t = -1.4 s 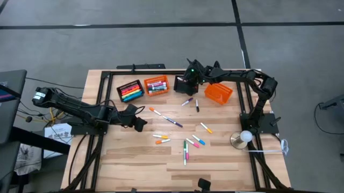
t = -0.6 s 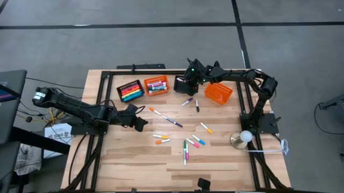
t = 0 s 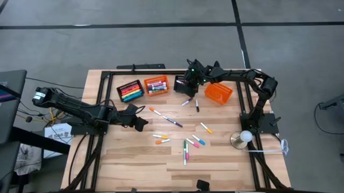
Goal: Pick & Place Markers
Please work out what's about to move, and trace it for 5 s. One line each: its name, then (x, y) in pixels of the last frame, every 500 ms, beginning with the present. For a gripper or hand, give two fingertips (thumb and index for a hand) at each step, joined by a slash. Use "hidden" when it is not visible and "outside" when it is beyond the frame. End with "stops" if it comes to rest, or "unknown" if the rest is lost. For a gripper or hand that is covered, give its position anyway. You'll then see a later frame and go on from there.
robot's right gripper: (185, 86)/(185, 85) (185, 85)/(185, 84) (184, 86)/(186, 84) (181, 96)/(182, 90) (179, 116)/(177, 110) (175, 120)/(175, 113) (170, 122)/(171, 116) (172, 120)/(173, 114) (170, 123)/(171, 117) (173, 123)/(174, 119) (172, 119)/(172, 119)

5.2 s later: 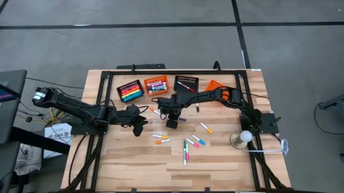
thin purple marker: (175, 117) (178, 114) (182, 111) (184, 94) (187, 72) (187, 75) (187, 80) (187, 84) stops
robot's right gripper: (172, 119)/(172, 118) (177, 123)/(177, 122) (178, 115)/(178, 114) (178, 102)/(178, 101) (182, 72)/(183, 71) (182, 74)/(183, 73) (182, 82)/(182, 81) (183, 84)/(183, 84) stops

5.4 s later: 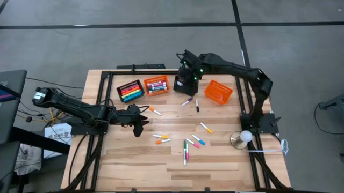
human hand: outside outside outside (292, 108)/(297, 114) (241, 41)/(245, 46) outside outside outside outside outside outside
robot's left gripper: (148, 119)/(149, 122) (148, 119)/(149, 122) (148, 119)/(150, 122) (150, 118)/(151, 121) (155, 115)/(156, 118) (160, 119)/(161, 122) (174, 128)/(174, 132) (180, 142)/(181, 146) (194, 144)/(195, 147) (197, 142)/(198, 145) (199, 141)/(200, 144)
robot's right gripper: (182, 92)/(183, 87) (188, 119)/(186, 113) (191, 120)/(190, 113) (199, 112)/(199, 106) (204, 115)/(204, 109) (212, 110)/(212, 105) (215, 108)/(216, 104) stops

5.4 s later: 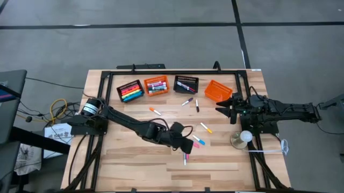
thin green marker: (185, 153) (185, 153) (185, 153) (183, 153) (182, 153) (181, 152) (181, 152) (181, 152) (181, 152) (180, 148) (179, 143)
robot's left gripper: (189, 142)/(191, 143) (186, 150)/(189, 151) (185, 146)/(188, 146) (184, 144)/(186, 145) (181, 146)/(184, 147) (178, 145)/(181, 146) (181, 146)/(184, 148) (182, 145)/(184, 146) (180, 147)/(182, 148) (179, 145)/(181, 145) (180, 140)/(181, 140)

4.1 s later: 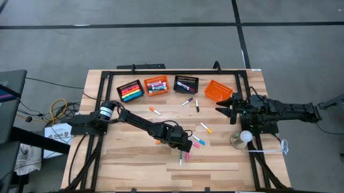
thin green marker: (181, 152) (180, 147) (179, 143) (181, 133) (187, 131) (194, 130) stops
robot's left gripper: (179, 148)/(181, 149) (179, 143)/(180, 144) (180, 139)/(181, 139) (182, 128)/(183, 128) (185, 115)/(185, 115) (196, 122)/(197, 123) (195, 120)/(198, 123) (165, 114)/(168, 116) (146, 108)/(149, 110) (143, 108)/(145, 110) (143, 108)/(145, 110)
robot's right gripper: (215, 108)/(216, 104) (215, 108)/(216, 104) (215, 108)/(216, 104) (215, 108)/(216, 104) (215, 108)/(216, 104) (215, 108)/(216, 104) (215, 107)/(216, 103) (210, 121)/(208, 115) (196, 132)/(194, 126) (194, 133)/(192, 127) (196, 132)/(194, 126)

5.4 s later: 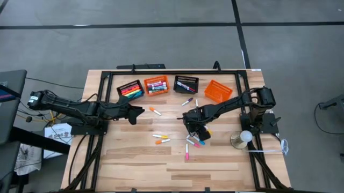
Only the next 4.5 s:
thin green marker: (194, 130) (194, 128) (193, 127) (193, 127) (191, 126) (188, 124) (182, 119) (177, 115) (180, 92) (185, 81)
robot's right gripper: (196, 130)/(194, 126) (195, 128)/(194, 126) (195, 126)/(195, 125) (195, 127)/(195, 126) (190, 126)/(190, 125) (188, 126)/(188, 126) (187, 126)/(186, 126) (179, 117)/(179, 117) (178, 94)/(178, 94) (188, 81)/(188, 80)

